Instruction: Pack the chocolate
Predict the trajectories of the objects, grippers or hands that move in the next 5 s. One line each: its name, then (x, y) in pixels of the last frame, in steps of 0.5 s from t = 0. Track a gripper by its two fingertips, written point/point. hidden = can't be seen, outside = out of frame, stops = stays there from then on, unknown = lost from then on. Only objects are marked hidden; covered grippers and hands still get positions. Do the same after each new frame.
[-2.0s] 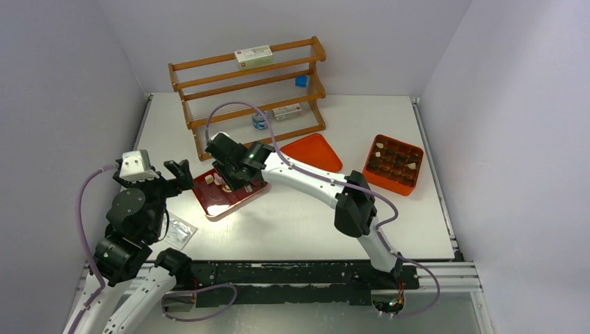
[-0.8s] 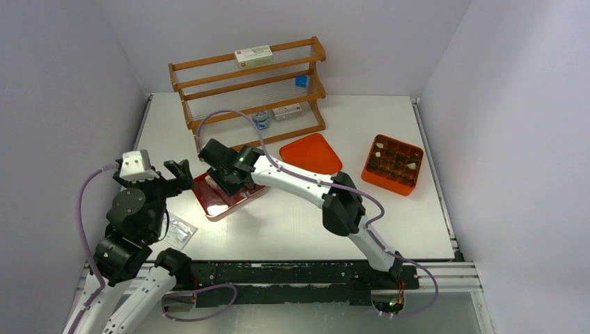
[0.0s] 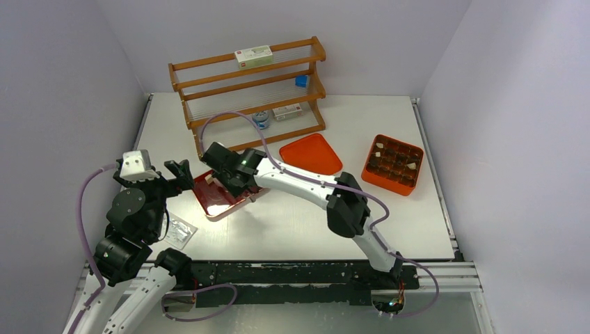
pink-tipped metal tongs: (233, 190) (277, 179) (322, 168) (366, 157) (380, 164) (383, 166) (384, 163) (377, 157) (328, 159) (274, 169) (235, 180)
white heart-shaped chocolate: (218, 182) hidden hidden hidden hidden hidden (384, 167) (384, 167) hidden hidden (384, 167)
robot's left gripper: (153, 166)/(185, 160) (159, 164)/(191, 160) (172, 164)/(203, 164) (173, 163)/(204, 164) (176, 163)/(206, 165) (177, 163)/(207, 165) (177, 163)/(207, 165) (177, 163)/(207, 165) (173, 163)/(204, 164) (161, 164)/(193, 163) (154, 166)/(186, 163)
robot's right gripper: (235, 192)/(239, 189) (252, 181)/(256, 177) (303, 161)/(308, 160) (357, 152)/(362, 152) (378, 167)/(383, 168) (381, 169)/(388, 171) (382, 168)/(391, 169) (373, 158)/(381, 159) (329, 156)/(337, 155) (269, 170)/(277, 168) (232, 186)/(240, 181)

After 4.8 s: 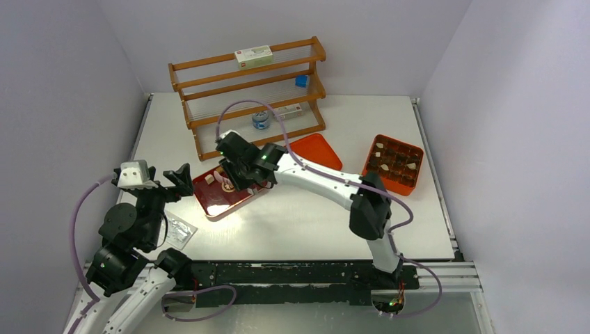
pink-tipped metal tongs: (237, 179) (231, 181) (226, 182) (224, 183) (224, 185) (224, 186) (256, 178) (297, 167) (339, 156) (378, 156) (394, 165)
robot's left gripper: (154, 166)/(187, 163) (153, 167)/(185, 163) (153, 167)/(185, 163) (153, 167)/(185, 163) (153, 167)/(185, 163) (153, 167)/(185, 163) (160, 165)/(192, 164) (184, 163)/(214, 167) (191, 164)/(220, 170) stops
robot's right gripper: (236, 185)/(244, 180) (229, 186)/(236, 181) (223, 185)/(230, 180) (221, 186)/(228, 180) (222, 185)/(226, 182) (222, 187)/(226, 184) (236, 185)/(240, 183) (272, 172)/(276, 170) (333, 157)/(337, 157) (379, 160)/(384, 161) (393, 171)/(398, 172)

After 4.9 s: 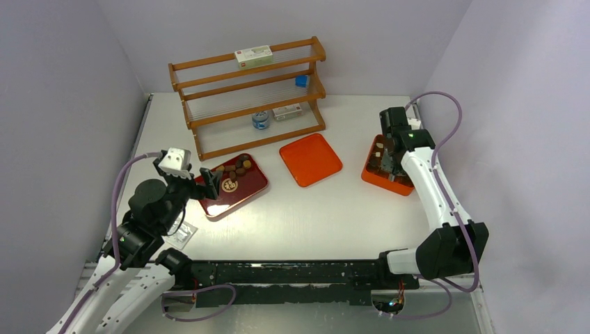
pink-tipped metal tongs: (394, 165) (394, 165) (394, 164) (366, 163) (333, 161) (292, 167) (255, 176) (237, 181) (235, 183) stops
robot's left gripper: (191, 164)/(220, 171) (191, 164)/(220, 171) (191, 164)/(220, 171) (191, 164)/(220, 171) (190, 164)/(220, 170) (185, 164)/(215, 168) (162, 166)/(194, 165) (155, 167)/(187, 165) stops
robot's right gripper: (393, 171)/(398, 172) (393, 171)/(398, 172) (391, 170)/(399, 172) (384, 162)/(392, 163) (339, 159)/(347, 158) (283, 171)/(291, 169) (245, 180)/(253, 177) (239, 185)/(246, 182) (235, 188)/(242, 185) (237, 192)/(243, 189) (240, 193)/(245, 190)

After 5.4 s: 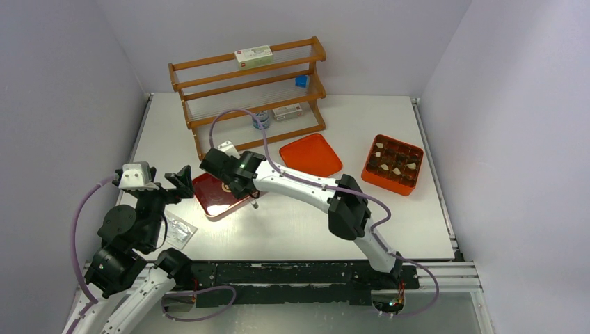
robot's right gripper: (243, 191)/(247, 189) (240, 191)/(247, 187) (237, 193)/(245, 189) (237, 195)/(243, 191) (240, 196)/(245, 193) (245, 195)/(249, 192) (237, 195)/(244, 191) (231, 197)/(238, 194) (232, 202)/(239, 198) (234, 204)/(241, 201) (241, 206)/(246, 203)

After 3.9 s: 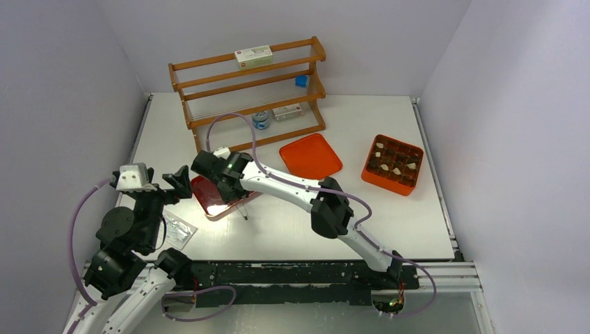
pink-tipped metal tongs: (230, 194) (233, 195) (236, 197) (239, 198) (242, 199) (259, 195) (269, 198) (268, 190) (280, 202) (296, 219) (288, 215)
robot's left gripper: (153, 167)/(185, 165) (152, 167)/(185, 165) (152, 167)/(185, 165) (152, 167)/(185, 165) (152, 167)/(185, 165) (165, 168)/(196, 165) (215, 174)/(237, 172) (230, 181)/(249, 180) (226, 173)/(245, 172) (225, 175)/(245, 174) (230, 177)/(248, 177)
robot's right gripper: (232, 200)/(240, 196) (233, 204)/(241, 200) (239, 205)/(244, 202) (242, 204)/(246, 202) (245, 202)/(249, 200) (257, 200)/(262, 197) (269, 202)/(274, 198) (268, 193)/(273, 190) (288, 210)/(294, 207) (296, 223)/(304, 219) (297, 224)/(302, 221)

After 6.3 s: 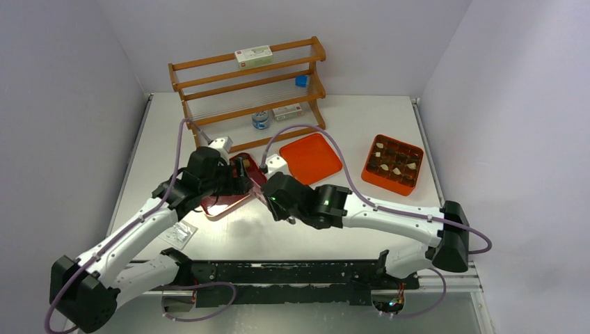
pink-tipped metal tongs: (272, 201) (258, 188) (251, 181) (246, 179) (243, 180) (243, 181) (243, 184) (248, 184) (249, 182) (242, 183) (237, 183)
robot's left gripper: (233, 184)/(252, 184) (190, 160)/(215, 159) (177, 166)/(206, 165) (176, 166)/(206, 165) (176, 166)/(205, 165) (174, 166)/(204, 164) (173, 166)/(203, 164) (173, 166)/(203, 164) (173, 166)/(203, 164) (167, 167)/(197, 164) (167, 167)/(197, 164)
robot's right gripper: (269, 206)/(275, 202) (256, 196)/(264, 191) (254, 184)/(261, 180) (249, 186)/(256, 181) (245, 184)/(252, 179) (245, 187)/(251, 182) (247, 188)/(252, 184) (252, 188)/(257, 184) (256, 184)/(263, 180) (247, 188)/(254, 184) (242, 188)/(250, 183)

